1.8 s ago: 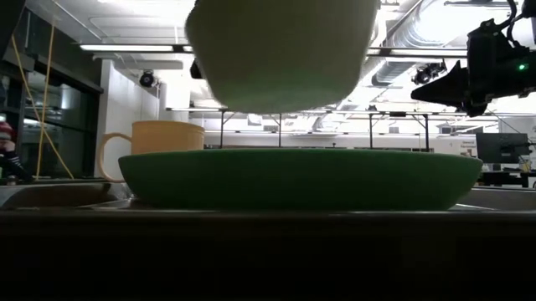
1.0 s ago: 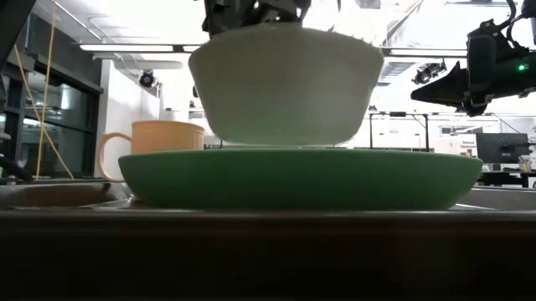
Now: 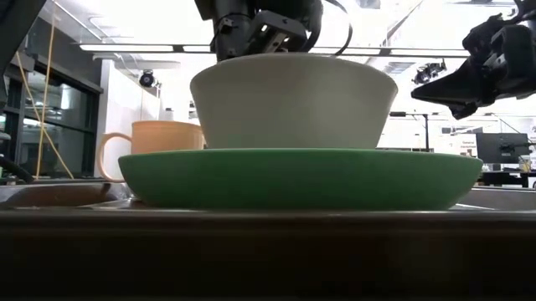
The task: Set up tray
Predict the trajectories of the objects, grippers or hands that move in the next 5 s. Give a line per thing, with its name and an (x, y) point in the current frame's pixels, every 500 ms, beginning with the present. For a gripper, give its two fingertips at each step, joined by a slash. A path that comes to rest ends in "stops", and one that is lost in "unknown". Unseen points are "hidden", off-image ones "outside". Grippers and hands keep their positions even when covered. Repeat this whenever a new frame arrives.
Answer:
pale grey bowl: (293, 115) (292, 120) (308, 138) (301, 143) (295, 147) stops
robot's left gripper: (254, 148)/(255, 148) (252, 149)/(253, 149) (263, 160)/(263, 160) (272, 167)/(273, 166) (251, 170)/(252, 169) (249, 170)/(253, 167) (250, 168)/(253, 166) (250, 168)/(254, 165) (252, 152)/(255, 148) (252, 115)/(256, 111) (247, 33)/(250, 28)

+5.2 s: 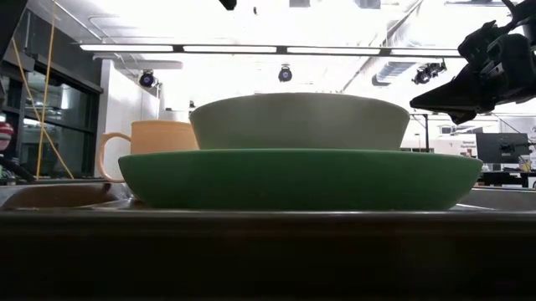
robot's left gripper: (231, 14)/(233, 10) (234, 5)/(235, 1) (224, 2)/outside (205, 13)/(205, 9) (182, 36)/(182, 33) (150, 53)/(149, 50) (127, 65)/(125, 61) (100, 64)/(98, 60) (98, 78)/(95, 74) (103, 88)/(100, 85) (123, 85)/(120, 82)
robot's right gripper: (413, 103)/(413, 103) (413, 103)/(413, 103) (413, 104)/(413, 104) (413, 110)/(413, 110) (414, 131)/(414, 131) (422, 143)/(422, 143) (460, 166)/(460, 166) (467, 164)/(467, 164) (459, 149)/(459, 149) (470, 138)/(470, 138) (515, 155)/(515, 155)

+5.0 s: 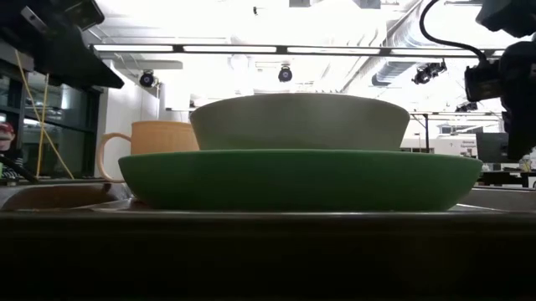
robot's left gripper: (123, 85)/(120, 82) (121, 107)/(118, 104) (121, 108)/(118, 105) (120, 109)/(117, 107) (120, 109)/(117, 107) (119, 110)/(117, 108) stops
robot's right gripper: (515, 155)/(515, 155) (531, 152)/(531, 152) outside outside outside outside outside outside outside outside (522, 131)/(532, 137)

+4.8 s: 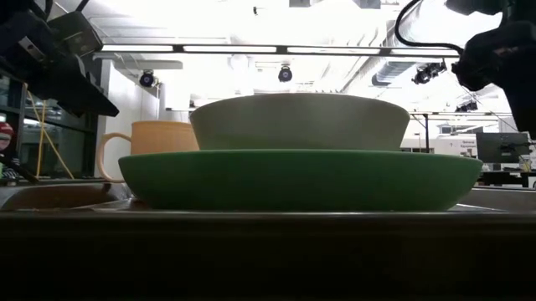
red cloth napkin: hidden hidden hidden hidden hidden hidden hidden (528, 206) (519, 202) (513, 198) (506, 184)
robot's right gripper: (527, 131)/outside (524, 134)/(534, 139) outside outside outside outside outside outside outside outside (525, 156)/(525, 156)

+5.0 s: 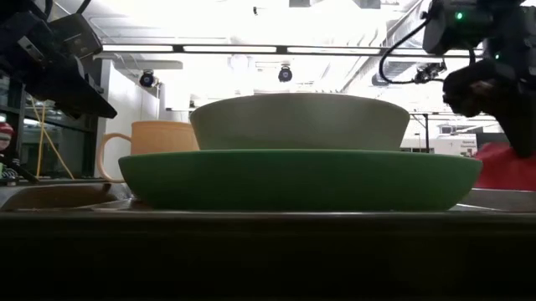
red cloth napkin: (506, 184) (499, 150) (492, 116) (488, 94) (486, 81) (485, 72) (490, 77) (495, 83) (499, 91) (497, 112) (495, 134)
robot's right gripper: (525, 156)/(525, 156) outside (500, 61)/(500, 61) (463, 36)/(463, 36) (461, 12)/(461, 12) outside outside outside outside outside outside

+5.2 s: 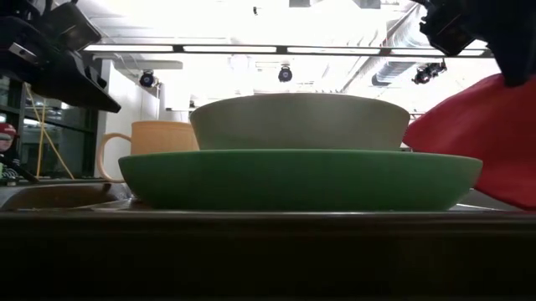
red cloth napkin: (494, 142) (494, 151) (494, 160) (492, 168) (491, 172) (490, 176) (491, 184) (491, 189) (491, 191) (491, 196) (491, 201)
robot's right gripper: (518, 84)/(518, 84) (514, 89)/(514, 89) (505, 104)/(505, 104) (493, 127)/(493, 127) (480, 135)/(480, 135) (478, 139)/(478, 139) (480, 156)/(480, 156) (481, 171)/(481, 171) (475, 173)/(475, 173) (469, 173)/(473, 175) (475, 168)/(488, 175)

